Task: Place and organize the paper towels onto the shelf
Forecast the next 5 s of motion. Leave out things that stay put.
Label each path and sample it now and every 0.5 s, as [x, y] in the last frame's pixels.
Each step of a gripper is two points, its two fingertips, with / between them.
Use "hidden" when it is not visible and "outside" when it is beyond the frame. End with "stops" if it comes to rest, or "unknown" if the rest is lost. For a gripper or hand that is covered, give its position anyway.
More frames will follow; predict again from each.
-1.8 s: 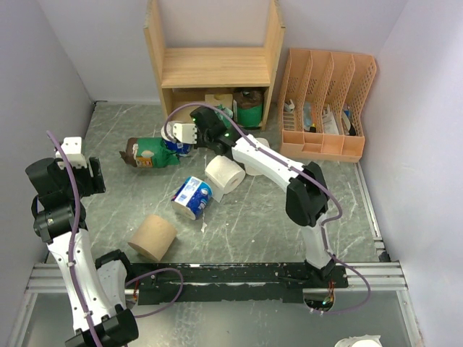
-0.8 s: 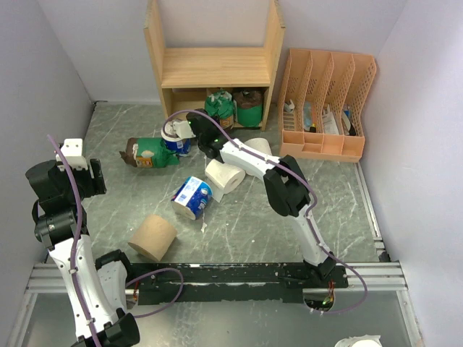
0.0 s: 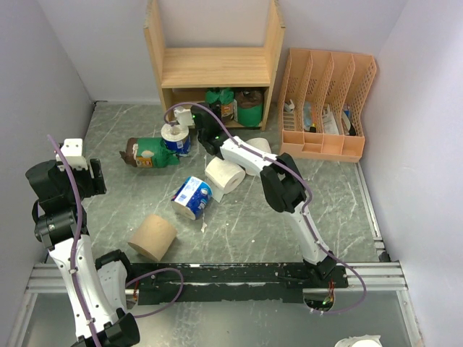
robot's left gripper: [78, 174]/[102, 174] [78, 174]/[102, 174] [78, 175]/[102, 174] [78, 174]/[103, 174] [78, 174]/[103, 174] [78, 174]/[103, 174] [78, 174]/[103, 174] [93, 150]/[117, 160] [161, 195]/[168, 214] [167, 204]/[166, 223] [166, 218]/[162, 233]
robot's right gripper: [219, 102]/[219, 101] [219, 97]/[219, 96] [220, 99]/[220, 97] [221, 109]/[221, 108] [222, 111]/[222, 103] [219, 124]/[219, 109] [212, 123]/[215, 104] [234, 166]/[240, 137] [268, 203]/[280, 180] [283, 196]/[301, 181] [286, 196]/[305, 183]

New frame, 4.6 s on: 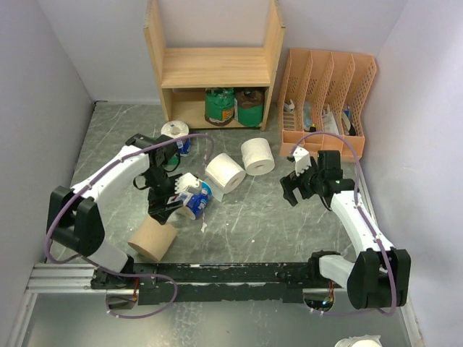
plain brown paper roll: [153, 238] [153, 240] [160, 206] [175, 155] [187, 125] [185, 108] stops
blue wrapped roll with barcode: [192, 197] [192, 197] [196, 193] [195, 185] stops
robot's left gripper: [167, 205]/[165, 224] [165, 222]/[162, 234] [169, 214]/[169, 214] [185, 147]/[185, 147] [195, 119]/[195, 119] [198, 98]/[198, 98] [197, 99]/[197, 99] [194, 95]/[206, 106] [189, 88]/[206, 104] [148, 108]/[169, 124] [113, 140]/[128, 141]

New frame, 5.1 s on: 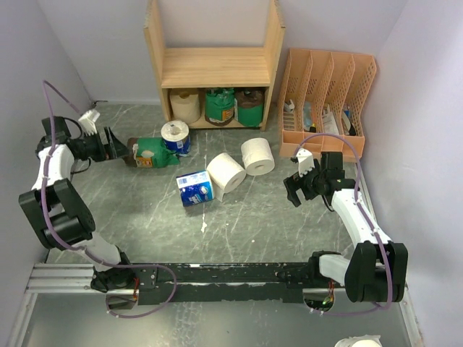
green and brown wrapped roll: [150, 153] [150, 153] [150, 153] [151, 153] [152, 153] [163, 148] [182, 140] [201, 132] [204, 127] [195, 125] [191, 117]
robot's left gripper: [119, 153]/[133, 151] [115, 151]/[130, 148] [122, 157]/[134, 153] [132, 152]/[141, 149] [138, 149]/[139, 149] [148, 127]/[149, 128] [158, 112]/[160, 114] [198, 110]/[200, 112] [208, 135]/[209, 137] [195, 120]/[196, 122] [189, 111]/[191, 113]

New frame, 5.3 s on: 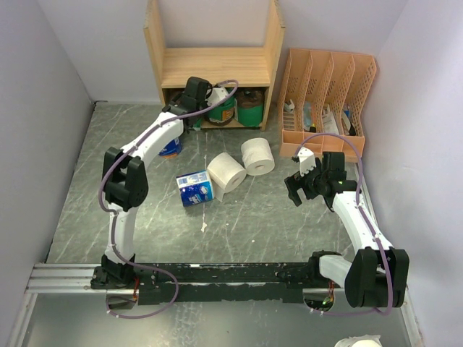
robot's left gripper: [190, 105]/[191, 107] [190, 102]/[192, 104] [190, 103]/[197, 117] [190, 105]/[201, 124] [187, 77]/[203, 98] [175, 96]/[196, 118] [120, 148]/[144, 161] [113, 166]/[138, 175] [117, 169]/[141, 177] stops
robot's right gripper: [289, 196]/[309, 182] [289, 196]/[309, 182] [289, 196]/[309, 182] [289, 196]/[309, 182] [289, 196]/[309, 182] [289, 194]/[309, 181] [288, 169]/[308, 154] [267, 168]/[281, 148] [265, 166]/[276, 151] [263, 159]/[264, 158] [266, 156]/[269, 154]

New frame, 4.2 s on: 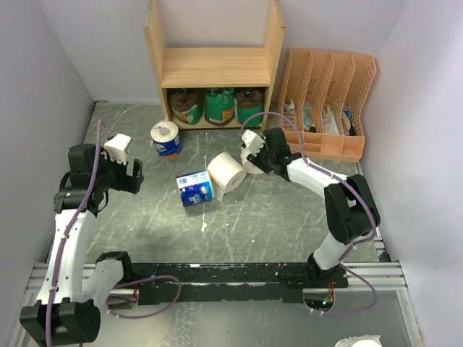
white paper roll: [256, 155] [257, 158] [257, 161] [256, 166] [255, 169] [256, 169] [256, 168] [255, 168] [254, 168] [254, 169] [255, 153]
robot's right gripper: [262, 163]/[268, 154] [262, 160]/[264, 158] [265, 157]/[268, 155] [265, 162]/[267, 162] [263, 164]/[270, 163] [262, 162]/[270, 160] [260, 161]/[270, 160] [261, 159]/[266, 158] [254, 164]/[268, 162] [258, 162]/[266, 161] [259, 166]/[268, 169]

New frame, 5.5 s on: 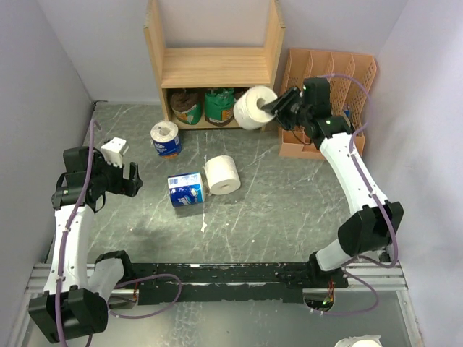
white paper roll: [255, 108] [263, 56] [256, 59] [250, 59] [246, 56] stops
robot's right gripper: [264, 109]/[270, 117] [269, 60]/[276, 69] [260, 65]/[267, 73] [254, 62]/[262, 69] [251, 36]/[271, 54] [237, 62]/[265, 58] [240, 178]/[252, 161] [238, 170]/[252, 151] [253, 163]/[274, 156] [244, 188]/[261, 172] [232, 187]/[244, 172]

